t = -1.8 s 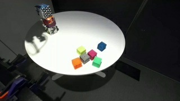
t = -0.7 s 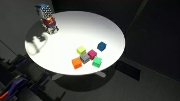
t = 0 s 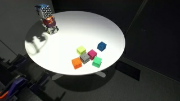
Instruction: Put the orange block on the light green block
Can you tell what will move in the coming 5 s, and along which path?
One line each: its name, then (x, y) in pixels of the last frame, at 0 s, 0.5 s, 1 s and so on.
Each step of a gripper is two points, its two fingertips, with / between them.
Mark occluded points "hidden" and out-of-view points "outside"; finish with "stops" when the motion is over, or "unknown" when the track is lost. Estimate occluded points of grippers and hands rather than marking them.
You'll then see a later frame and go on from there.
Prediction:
gripper: outside outside outside outside outside outside outside outside (49, 8)/(39, 4) (52, 16)/(42, 10) (52, 16)/(42, 10)

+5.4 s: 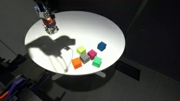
gripper: (53, 19)/(43, 13) (62, 26)/(53, 19) (69, 33)/(62, 26) (73, 43)/(67, 35) (75, 51)/(69, 43) (76, 57)/(71, 48) (78, 61)/(72, 52) (79, 64)/(74, 54) (80, 65)/(74, 56) (80, 65)/(74, 57) (79, 64)/(76, 59)

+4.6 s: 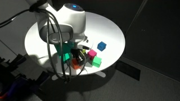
orange block: (77, 63) (76, 62) (75, 57) (74, 52) (76, 46) (78, 44) (80, 43) (80, 45) (81, 46) stops
gripper: (79, 65)/(75, 58) (79, 64)/(76, 59) (77, 59)/(74, 54) (76, 53)/(72, 49) (80, 46)/(76, 42) (82, 43)/(78, 39) (84, 43)/(79, 40) (84, 46)/(80, 42) stops

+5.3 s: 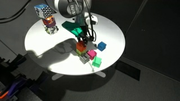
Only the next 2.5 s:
gripper: (85, 46)/(80, 43) (85, 47)/(78, 42) (83, 43)/(75, 37) (77, 39)/(68, 34) (66, 35)/(56, 29) (59, 32)/(48, 25)

